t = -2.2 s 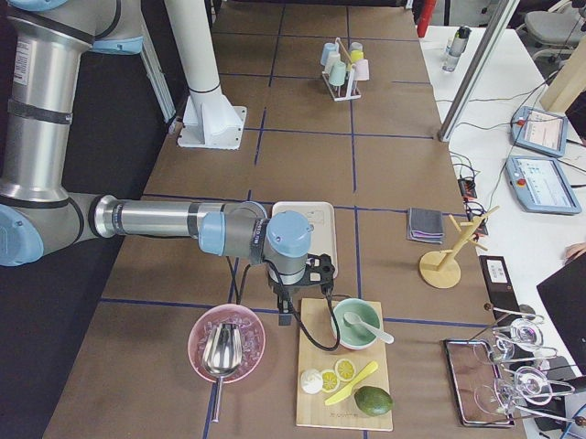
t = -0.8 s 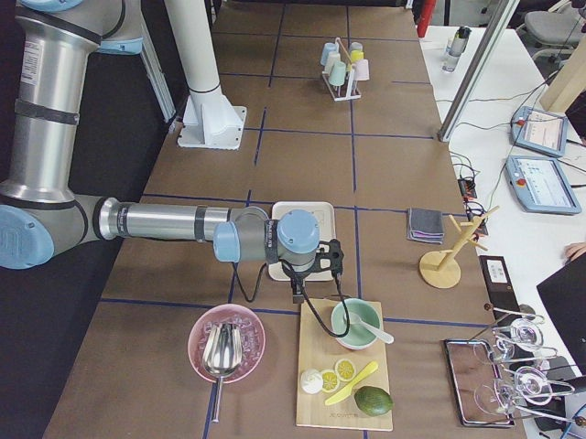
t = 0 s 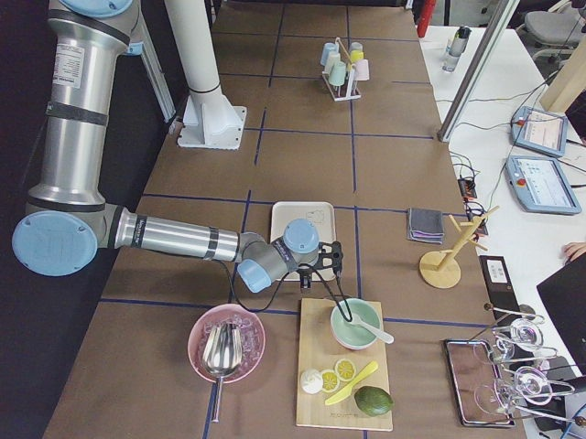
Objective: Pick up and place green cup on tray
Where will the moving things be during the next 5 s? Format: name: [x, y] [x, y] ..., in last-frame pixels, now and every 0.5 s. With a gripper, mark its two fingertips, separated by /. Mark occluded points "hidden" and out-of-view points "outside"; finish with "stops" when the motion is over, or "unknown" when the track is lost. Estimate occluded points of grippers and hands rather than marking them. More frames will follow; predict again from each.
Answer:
cream rectangular tray: [303, 241] [303, 241] [303, 240] [303, 239] [302, 239] [306, 207] [310, 168] [315, 130] [312, 131] stops
robot's right gripper: [307, 263]/[307, 287] [306, 266]/[307, 284] [303, 271]/[304, 284] [301, 277]/[302, 287] [302, 280]/[302, 281] [313, 247]/[313, 249] [324, 187]/[323, 188] [315, 156]/[315, 157] [309, 154]/[309, 157] [319, 150]/[318, 164] [339, 164]/[343, 183]

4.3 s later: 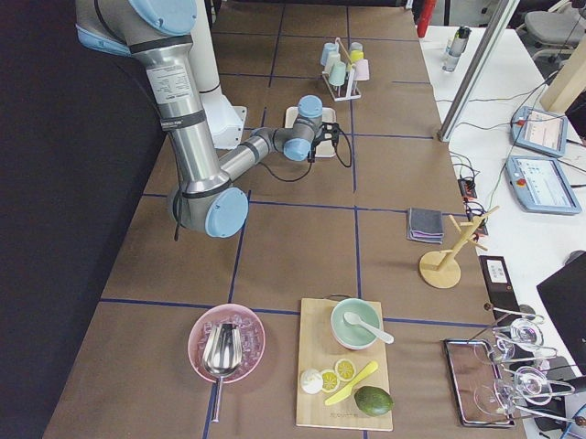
robot's left gripper: outside outside outside outside outside [362, 1]/[348, 9] [356, 18]/[338, 27] [350, 23]/[331, 27] [343, 40]/[326, 37] [343, 58]/[328, 52] [345, 65]/[330, 59]
robot's right gripper: [313, 151]/[312, 162] [334, 154]/[335, 173] [343, 197]/[354, 218] [313, 261]/[325, 289] [299, 273]/[306, 304] [301, 270]/[308, 301] [300, 270]/[307, 302] [299, 271]/[306, 302] stops

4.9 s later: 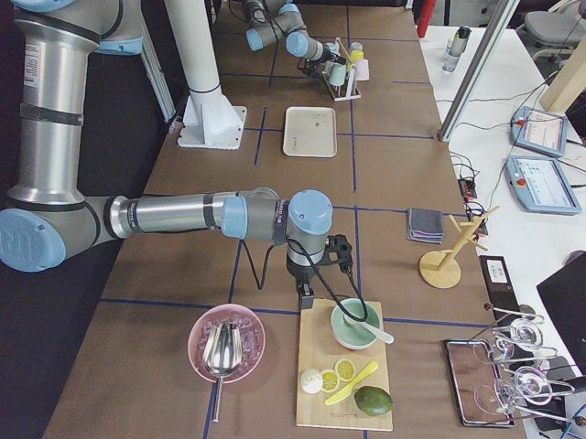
green cup: [338, 74] [338, 74] [338, 74] [338, 74] [338, 72] [336, 63] [334, 53] [331, 42] [333, 54] [334, 65] [336, 76]
robot's left gripper: [345, 64]/[330, 58] [347, 72]/[332, 66] [346, 76]/[332, 71] [346, 79]/[333, 75] [346, 79]/[333, 76] [346, 74]/[335, 71] [344, 58]/[333, 56] [341, 40]/[329, 43] [338, 40]/[325, 49] [336, 49]/[323, 59] [342, 75]/[331, 83]

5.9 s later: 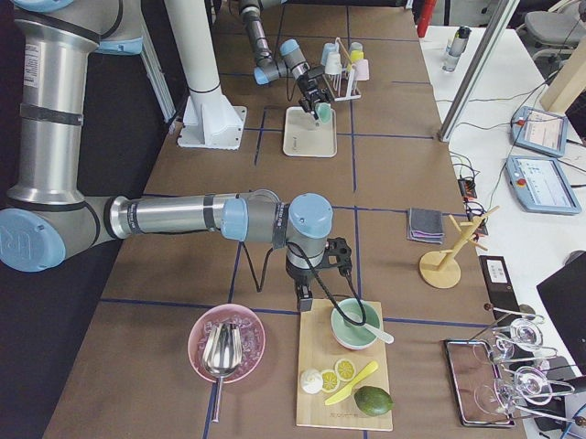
robot's left gripper: [331, 113]/[319, 119] [325, 118]/[313, 124] [324, 119]/[311, 124] [324, 118]/[310, 124] [324, 118]/[310, 124] [324, 118]/[310, 123] [324, 118]/[310, 124] [324, 119]/[310, 125] [324, 115]/[309, 121] [329, 99]/[312, 105] [353, 62]/[336, 67]

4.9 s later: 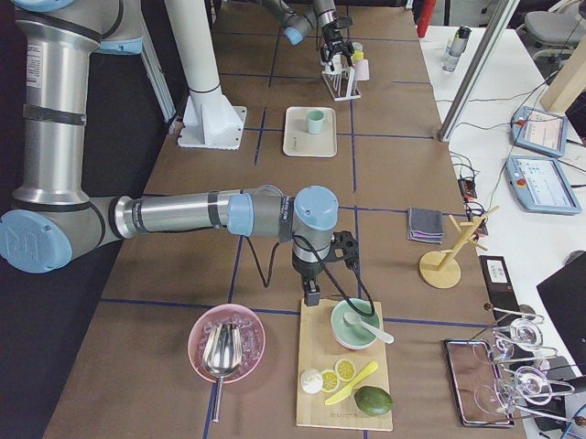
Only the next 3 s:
robot's left gripper: [347, 73]/[331, 78] [366, 26]/[350, 30] [357, 3]/[346, 9] outside outside stops

